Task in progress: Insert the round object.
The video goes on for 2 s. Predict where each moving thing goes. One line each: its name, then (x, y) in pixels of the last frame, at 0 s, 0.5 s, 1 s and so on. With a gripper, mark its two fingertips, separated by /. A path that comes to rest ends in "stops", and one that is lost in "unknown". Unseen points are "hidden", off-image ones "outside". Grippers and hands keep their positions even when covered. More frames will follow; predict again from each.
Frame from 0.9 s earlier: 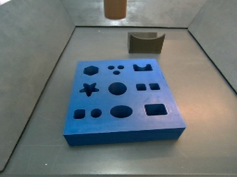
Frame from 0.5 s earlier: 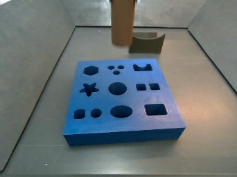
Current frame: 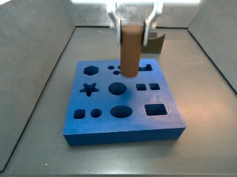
brown cylinder: (131, 51) (126, 65) (117, 69) (119, 77) (119, 86)
robot gripper: (119, 44)/(144, 45) (116, 61)/(139, 61) (106, 67)/(130, 67) (107, 74)/(131, 74) (108, 84)/(130, 84)

